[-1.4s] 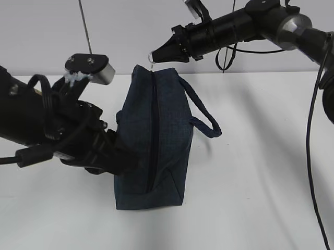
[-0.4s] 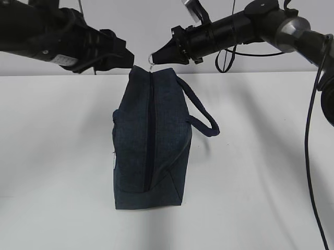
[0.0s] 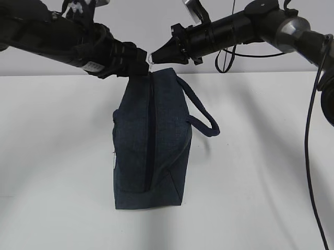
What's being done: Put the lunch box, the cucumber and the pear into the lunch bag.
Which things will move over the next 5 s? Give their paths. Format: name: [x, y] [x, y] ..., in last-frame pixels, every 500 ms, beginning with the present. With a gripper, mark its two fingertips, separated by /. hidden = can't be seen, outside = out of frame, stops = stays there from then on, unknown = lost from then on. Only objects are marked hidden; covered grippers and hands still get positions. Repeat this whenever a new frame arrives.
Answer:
dark blue lunch bag: [153, 137] [151, 137] [149, 137] [148, 137] [148, 137] [147, 137] [146, 137] [145, 138] [143, 138] [140, 137] [139, 137]
robot's left gripper: [133, 71]/[148, 70] [141, 75]/[142, 75] [140, 76]/[141, 76] [140, 75]/[141, 76] [140, 75]/[141, 75] [140, 75]/[141, 75] [140, 75]/[141, 75] [139, 71]/[140, 71] [138, 67]/[139, 67] [137, 59]/[138, 59] [138, 60]/[139, 60]
robot's right gripper: [157, 57]/[157, 57] [157, 57]/[157, 57] [158, 59]/[158, 59] [155, 61]/[155, 61] [151, 63]/[151, 63] [159, 68]/[159, 68] [162, 75]/[162, 75] [165, 89]/[165, 89] [167, 94]/[167, 94] stops

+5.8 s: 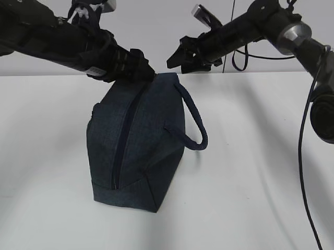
robot's left gripper: [133, 74]/[152, 75] [109, 34]/[131, 38] [60, 45]/[81, 45] [31, 60]/[53, 61] [1, 61]/[25, 63] outside outside outside stops
robot's right gripper: [171, 65]/[183, 70] [182, 44]/[197, 47] [176, 10]/[195, 11] outside outside outside outside outside stops

